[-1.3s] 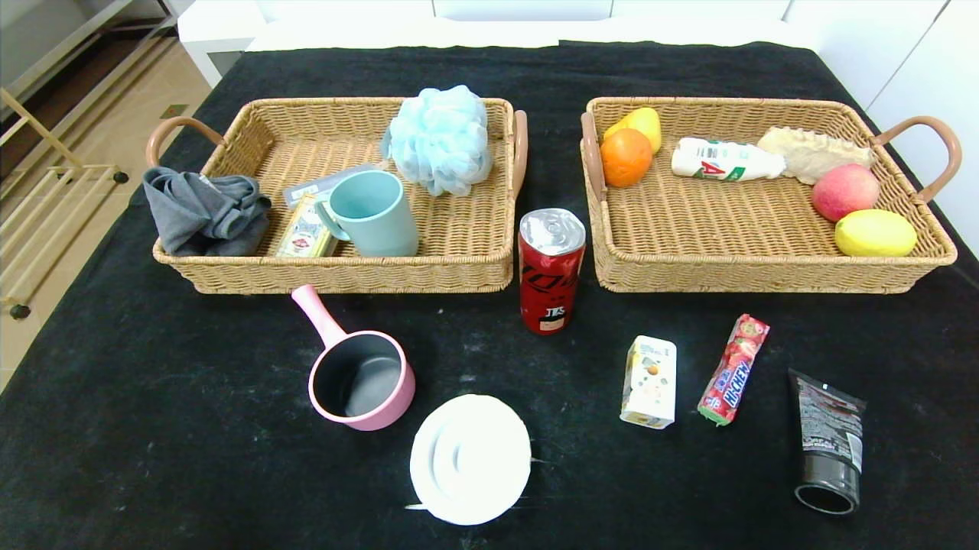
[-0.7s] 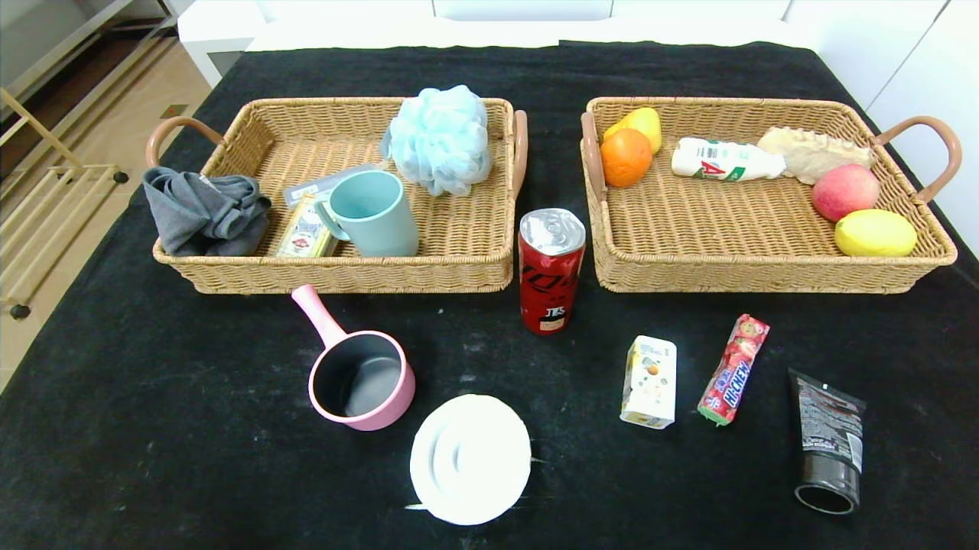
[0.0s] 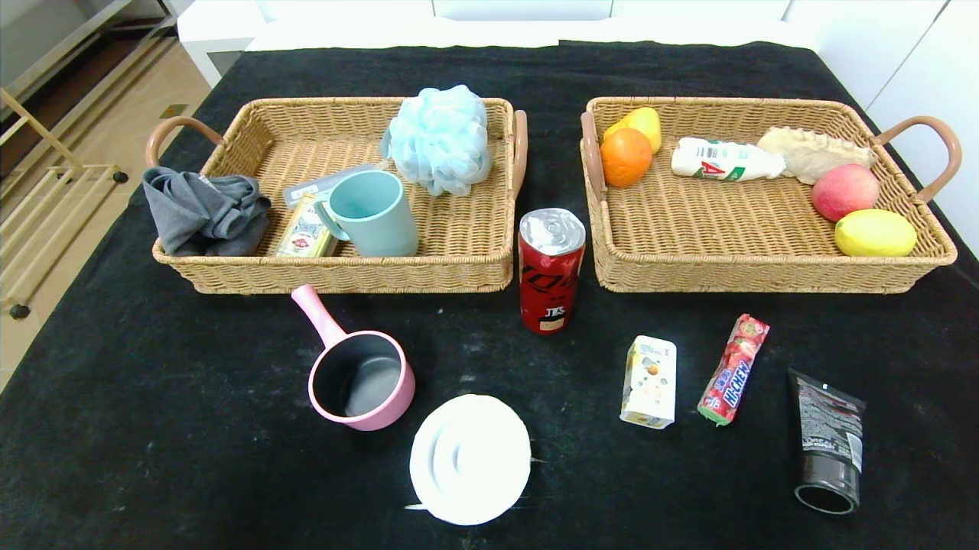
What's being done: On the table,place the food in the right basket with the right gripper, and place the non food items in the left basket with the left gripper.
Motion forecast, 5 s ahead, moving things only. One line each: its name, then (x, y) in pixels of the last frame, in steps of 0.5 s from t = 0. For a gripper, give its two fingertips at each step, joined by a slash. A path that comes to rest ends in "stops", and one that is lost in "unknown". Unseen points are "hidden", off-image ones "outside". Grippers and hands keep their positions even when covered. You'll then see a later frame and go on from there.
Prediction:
left gripper: outside outside outside (354, 426)/(291, 342) (363, 439)/(301, 354) (357, 440)/(294, 353) (355, 445)/(292, 354) (349, 446)/(286, 353) stops
right gripper: outside outside outside (816, 425)/(877, 374) (808, 419)/(884, 378) (829, 398)/(874, 385) (783, 348)/(818, 350) (713, 338)/(775, 340) (688, 336)/(765, 345) stops

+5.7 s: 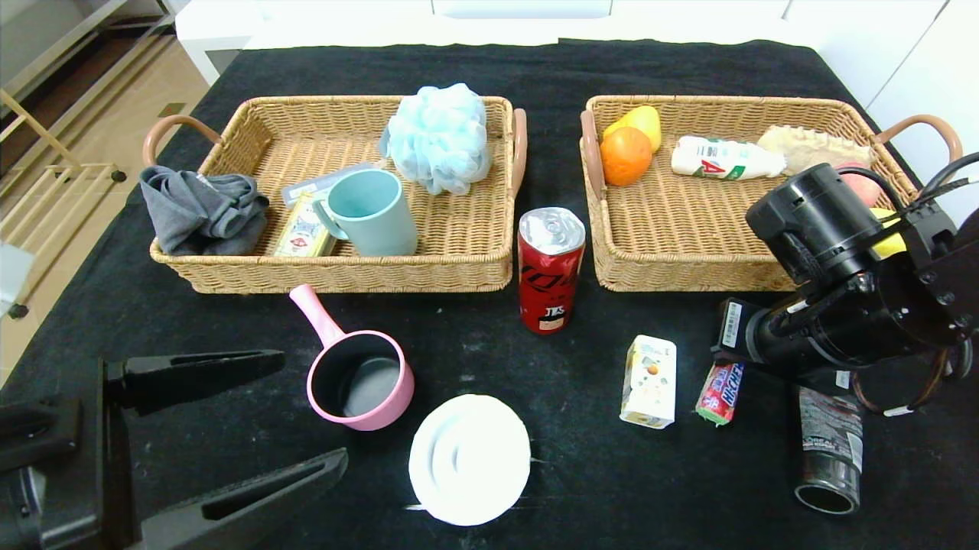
red Hi-Chew candy pack: (727, 368) (727, 368) (732, 372) (750, 355) (760, 299) (767, 235) (766, 180) (745, 166) (728, 171) (711, 195) (699, 212)
right gripper: (713, 351)/(742, 359) (713, 351)/(742, 359) (718, 355)/(748, 362) (736, 339)/(767, 345) (747, 284)/(776, 290) (755, 220)/(782, 226) (754, 168)/(780, 174) (732, 158)/(759, 164) (714, 158)/(751, 166) (701, 163)/(757, 174) (691, 178)/(757, 188)

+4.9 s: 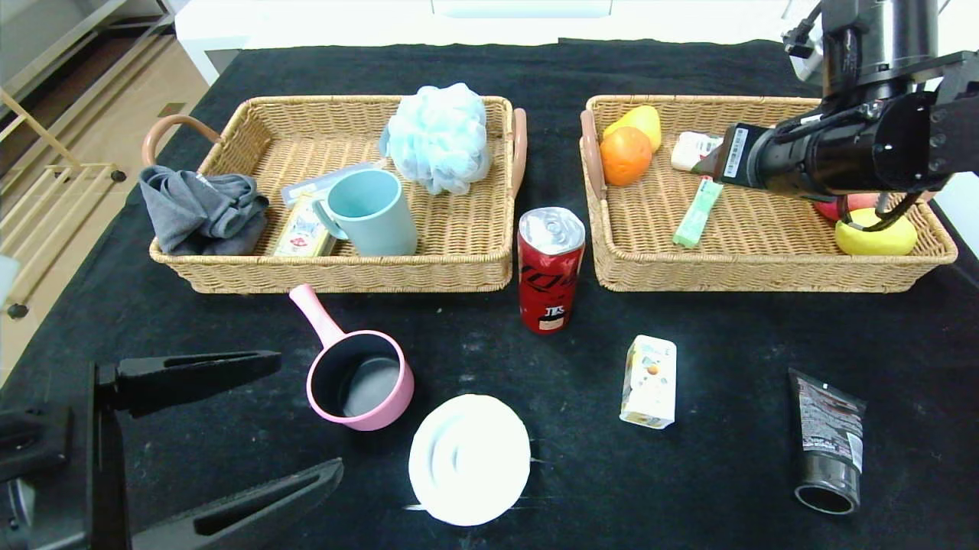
small white juice carton: (649, 382) (649, 382) (649, 382) (649, 382) (649, 382) (649, 382) (651, 383) (655, 383) (656, 383) (673, 367) (695, 323)
right gripper: (691, 167)/(762, 179) (686, 211)/(745, 217) (656, 277)/(722, 281) (634, 308)/(707, 313) (612, 339)/(693, 345) (601, 354)/(687, 361) (611, 360)/(684, 366) (626, 364)/(679, 367) (627, 363)/(680, 366) (642, 348)/(698, 351) (660, 306)/(722, 308)

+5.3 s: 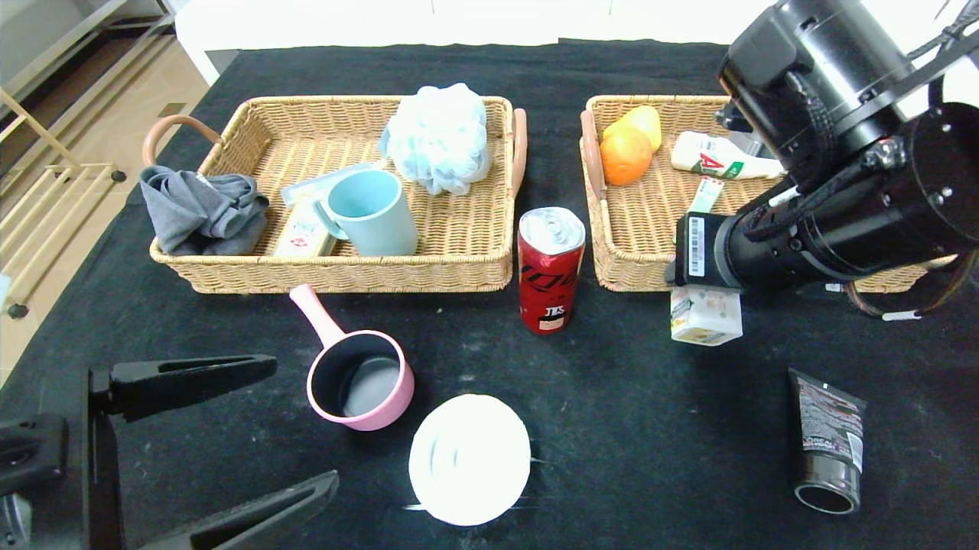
small white juice carton: (705, 290) (704, 231) (704, 171) (693, 172) (680, 186) (645, 211) stops
left gripper: (338, 477)/(277, 364) (340, 477)/(278, 364) (341, 477)/(280, 365) (341, 477)/(280, 365) (341, 475)/(278, 363) (340, 473)/(278, 362) (343, 473)/(280, 361) (347, 473)/(284, 363) (354, 472)/(291, 366) stops
right gripper: (667, 273)/(733, 275) (672, 214)/(730, 220) (678, 154)/(727, 165) (665, 156)/(716, 169) (661, 162)/(717, 175) (652, 161)/(727, 179) (651, 162)/(726, 180) (649, 181)/(720, 191) (646, 240)/(715, 235) (615, 318)/(695, 292) (558, 341)/(650, 304)

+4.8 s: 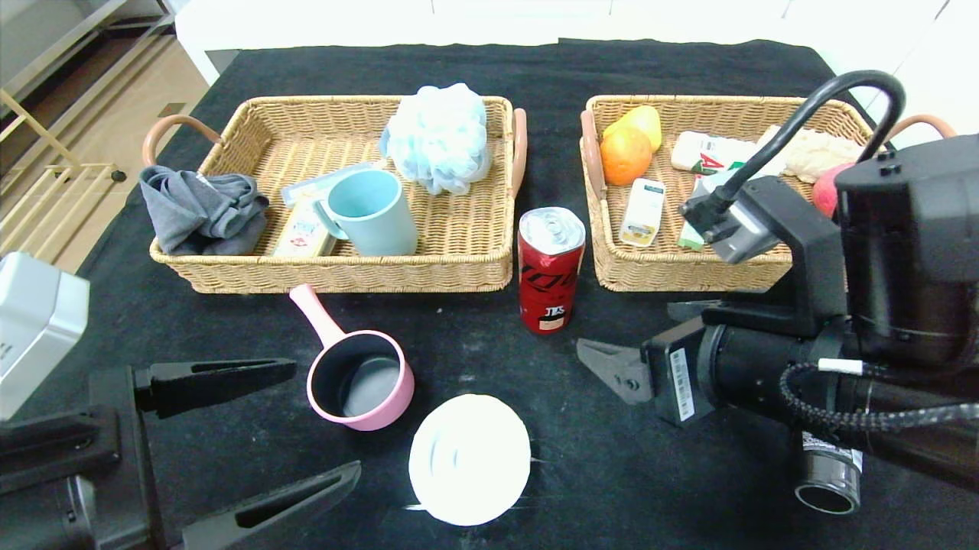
red drink can: (551, 270) (551, 270) (551, 270) (551, 270) (551, 270) (551, 270) (554, 269) (556, 268) (554, 270) (580, 239) (611, 203)
right gripper: (578, 347)/(668, 309) (527, 332)/(621, 298) (506, 302)/(600, 278) (496, 280)/(590, 263) (489, 273)/(584, 257) (498, 272)/(587, 258) (509, 269)/(584, 259) (517, 267)/(580, 260) (514, 270)/(578, 262) (536, 241)/(606, 234) (562, 206)/(638, 200)

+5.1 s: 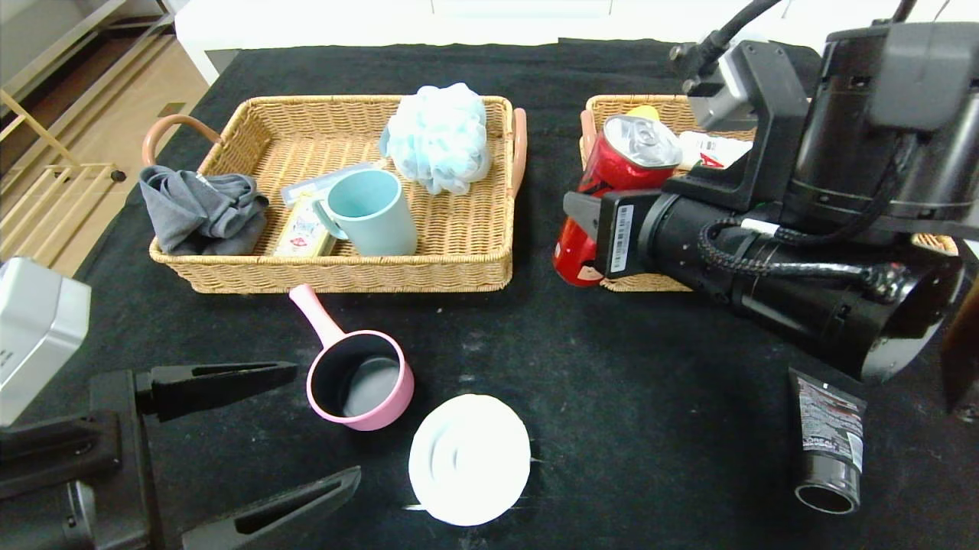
red drink can: (615, 199) (723, 103) (767, 116) (763, 138) (759, 151) (759, 162) (727, 197) (713, 228) (717, 237) stops
right gripper: (566, 202)/(642, 196) (675, 100)/(752, 104) (726, 113)/(792, 121) (725, 135)/(786, 144) (711, 145)/(788, 152) (705, 155)/(787, 158) (713, 157)/(788, 159) (747, 191)/(807, 189) (791, 265)/(840, 258) (821, 346)/(865, 336) (806, 401)/(852, 392)

